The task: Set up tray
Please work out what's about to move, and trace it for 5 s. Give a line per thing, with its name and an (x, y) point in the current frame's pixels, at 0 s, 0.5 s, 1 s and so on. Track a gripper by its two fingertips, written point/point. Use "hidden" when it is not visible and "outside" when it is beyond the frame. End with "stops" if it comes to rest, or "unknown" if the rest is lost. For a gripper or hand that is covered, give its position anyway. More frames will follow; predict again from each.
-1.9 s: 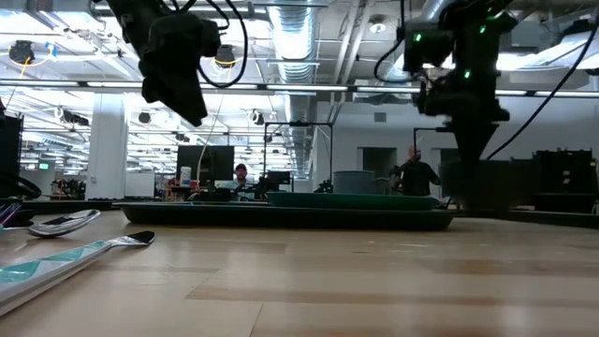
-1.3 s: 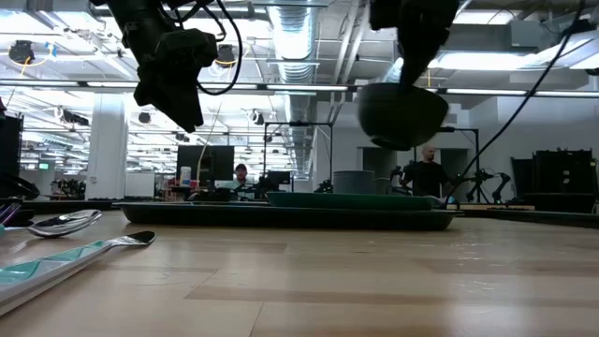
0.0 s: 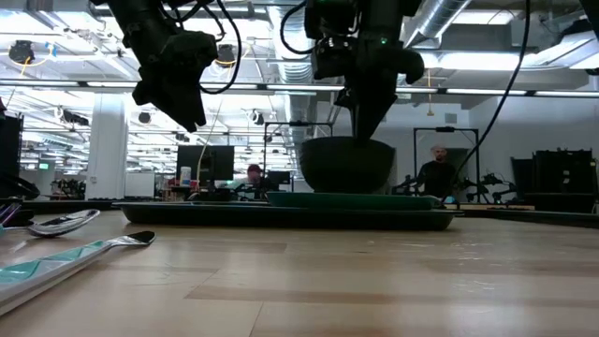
dark green bowl: (346, 165) (350, 171) (352, 178) stops
robot's left gripper: (195, 131)/(203, 126) (195, 131)/(203, 126) (195, 131)/(203, 126) (196, 131)/(204, 126) (203, 127)/(212, 121) (203, 127)/(213, 119) (203, 127)/(213, 118) (202, 126)/(212, 117) (199, 126)/(210, 115) (196, 126)/(207, 114) (173, 132)/(185, 121)
robot's right gripper: (361, 145)/(361, 145) (366, 153)/(366, 154) (366, 153)/(364, 154) (342, 127)/(341, 130) outside outside outside outside outside (483, 31)/(477, 38) (470, 87)/(467, 92)

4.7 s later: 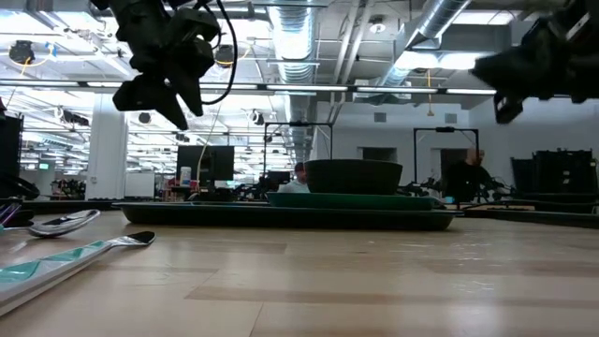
dark cloth napkin: (11, 218) (11, 218) (11, 218) (11, 218) (11, 218) (11, 218) (11, 218) (11, 218) (16, 211) (28, 203) (67, 188)
purple metal fork: (4, 218) (4, 218) (4, 218) (4, 218) (4, 218) (4, 218) (4, 218) (4, 218) (5, 220) (8, 223) (16, 230)
robot's left gripper: (186, 129)/(198, 118) (165, 131)/(177, 119) (80, 135)/(90, 129) outside outside outside outside outside outside (22, 194)/(22, 194) (92, 168)/(92, 168)
robot's right gripper: (474, 63)/(470, 70) (470, 87)/(467, 93) stops

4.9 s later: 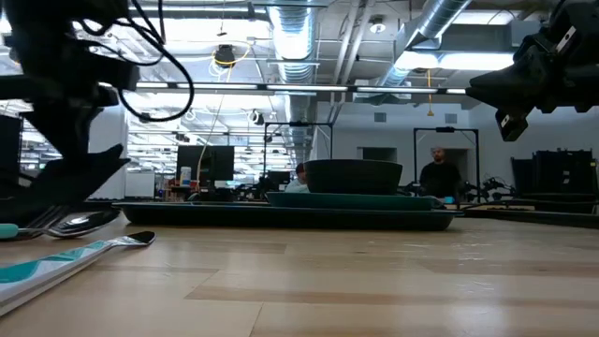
dark cloth napkin: (58, 189) (97, 191) (135, 197) (180, 198) (219, 196) (223, 195) (226, 195) (226, 195) (225, 197) stops
robot's left gripper: (81, 167)/(81, 167) (136, 168)/(136, 168) (175, 184)/(175, 184) (224, 184)/(224, 184) (224, 194)/(224, 194) (230, 191)/(230, 191) (231, 190)/(231, 190) (231, 189)/(232, 191) (229, 189)/(231, 191) (217, 134)/(221, 131) (148, 95)/(155, 90)

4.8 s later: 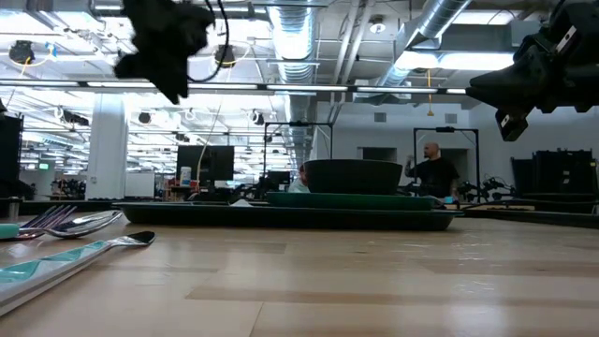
purple metal fork: (18, 230) (18, 230) (18, 230) (18, 230) (18, 230) (21, 224) (24, 217) (27, 209) (90, 179) (167, 144) (219, 137)
robot's left gripper: (179, 104)/(185, 100) (102, 75)/(111, 69) (10, 129)/(20, 126) outside outside outside outside outside (81, 147)/(81, 147) (205, 111)/(205, 111) (225, 135)/(225, 135)

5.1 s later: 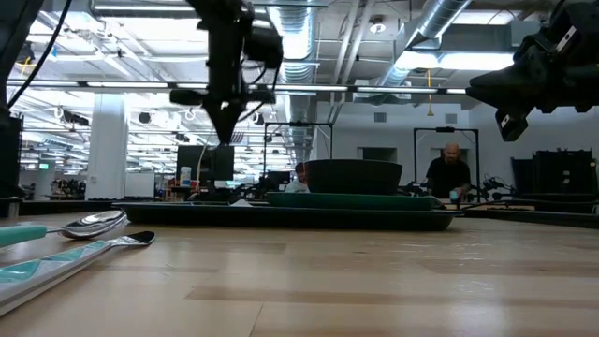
purple metal fork: (222, 144) (208, 176) (203, 194) (205, 198) (205, 198) (206, 200) (208, 204) stops
robot's left gripper: (223, 145)/(223, 145) (208, 187)/(208, 187) (203, 199)/(203, 199) (202, 205)/(202, 205) (201, 205)/(203, 205) (200, 205)/(203, 205) (197, 205)/(206, 205) (225, 160)/(233, 158) (223, 57)/(235, 49) outside/(15, 27) outside

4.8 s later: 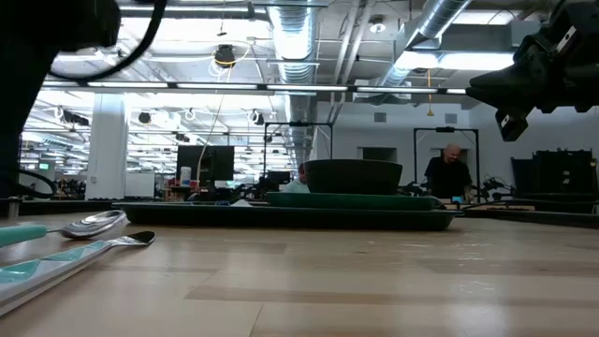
spoon with teal handle: (51, 230) (51, 230) (51, 230) (51, 230) (51, 230) (51, 230) (51, 230) (56, 222) (61, 213) (107, 168) (189, 140)
robot's left gripper: outside/(3, 138) outside/(42, 182) outside/(55, 189) outside/(57, 213) (30, 215)/(82, 213) outside/(58, 215) outside/(27, 251) outside/(18, 252) outside (104, 178)/(116, 176) (193, 138)/(200, 136)

